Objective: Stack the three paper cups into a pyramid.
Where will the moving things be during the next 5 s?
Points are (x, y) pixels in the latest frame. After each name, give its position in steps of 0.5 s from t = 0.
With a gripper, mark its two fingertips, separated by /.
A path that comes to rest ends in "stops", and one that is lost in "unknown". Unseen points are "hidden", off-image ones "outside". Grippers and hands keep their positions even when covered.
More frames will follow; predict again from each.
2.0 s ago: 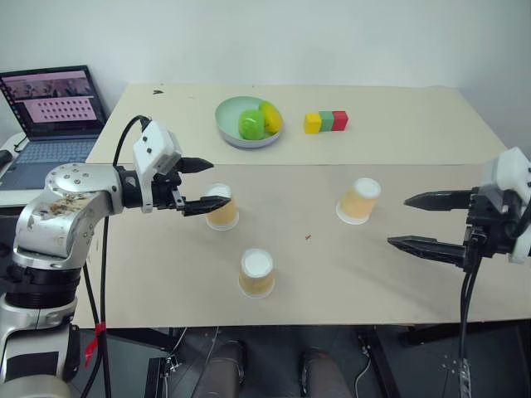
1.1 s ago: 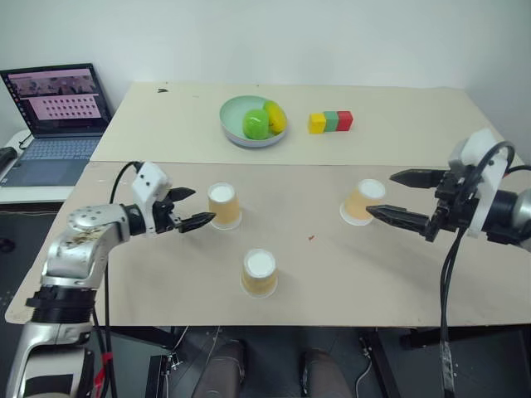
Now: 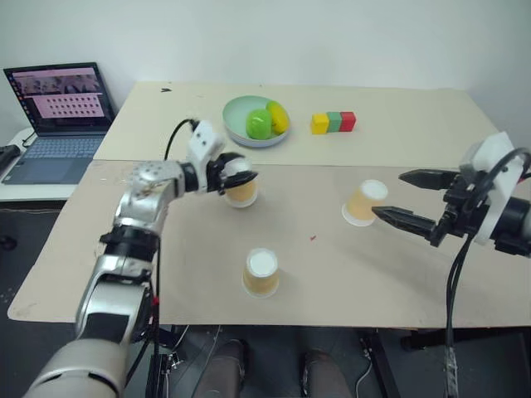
tan paper cup: (240, 183) (284, 191) (288, 197) (286, 197) (286, 197) (289, 197) stops
tan paper cup: (261, 273) (257, 274) (257, 274) (255, 274) (257, 274) (259, 272) (264, 269) (267, 266) (260, 252) (236, 217) (234, 197)
left gripper: (245, 157)/(258, 173) (294, 167)/(305, 183) (297, 167)/(313, 192) (251, 178)/(261, 205) (221, 222)/(225, 258) (238, 235)/(243, 274) (257, 237)/(261, 277) (276, 234)/(277, 273) (271, 229)/(273, 256) (244, 193)/(250, 216) (235, 174)/(249, 191)
right gripper: (398, 177)/(372, 208) (402, 185)/(370, 215) (404, 182)/(372, 211) (395, 179)/(365, 207) (381, 182)/(354, 211) (386, 181)/(357, 209) (395, 184)/(365, 212) (401, 184)/(369, 212) (401, 183)/(368, 210) (391, 181)/(360, 208) (387, 183)/(356, 209)

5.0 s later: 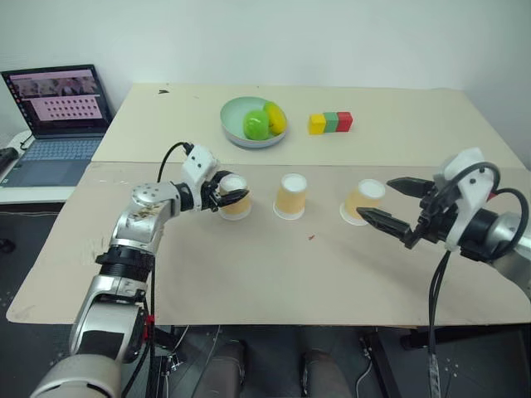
tan paper cup: (291, 197) (290, 197) (292, 197) (291, 197) (289, 197) (287, 197) (286, 197) (286, 197) (286, 197) (283, 197) (280, 197)
tan paper cup: (234, 197) (256, 195) (258, 199) (258, 200) (257, 200) (254, 200) (253, 200) (253, 200) (253, 200) (249, 200) (247, 201)
tan paper cup: (363, 202) (360, 201) (360, 201) (360, 201) (357, 201) (355, 199) (353, 199) (353, 199) (353, 197) (315, 160) (275, 155)
left gripper: (235, 174)/(249, 191) (257, 171)/(272, 188) (259, 174)/(275, 193) (262, 166)/(278, 190) (262, 155)/(279, 185) (259, 159)/(273, 194) (251, 160)/(267, 194) (246, 157)/(265, 191) (243, 160)/(262, 195) (233, 193)/(245, 232) (227, 216)/(235, 257)
right gripper: (387, 183)/(356, 209) (390, 182)/(358, 208) (393, 182)/(361, 207) (391, 182)/(360, 208) (398, 191)/(366, 211) (415, 205)/(382, 217) (395, 206)/(366, 216) (368, 187)/(341, 199) (363, 183)/(339, 194) (319, 145)/(297, 161) (275, 140)/(256, 160)

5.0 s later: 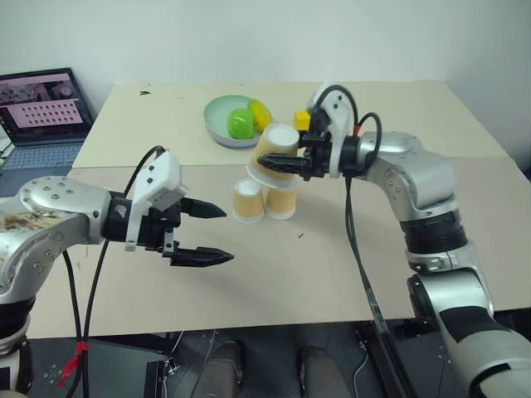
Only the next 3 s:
tan paper cup: (275, 155) (267, 166) (265, 165) (264, 166) (264, 166) (266, 167) (272, 167)
left gripper: (227, 216)/(235, 257) (233, 222)/(242, 263) (237, 223)/(246, 265) (238, 224)/(247, 266) (239, 225)/(248, 267) (236, 220)/(246, 259) (230, 206)/(243, 242)
right gripper: (275, 140)/(256, 160) (265, 152)/(250, 171) (263, 150)/(247, 170) (265, 144)/(249, 167) (268, 138)/(251, 165) (305, 133)/(288, 159) (375, 133)/(357, 160)

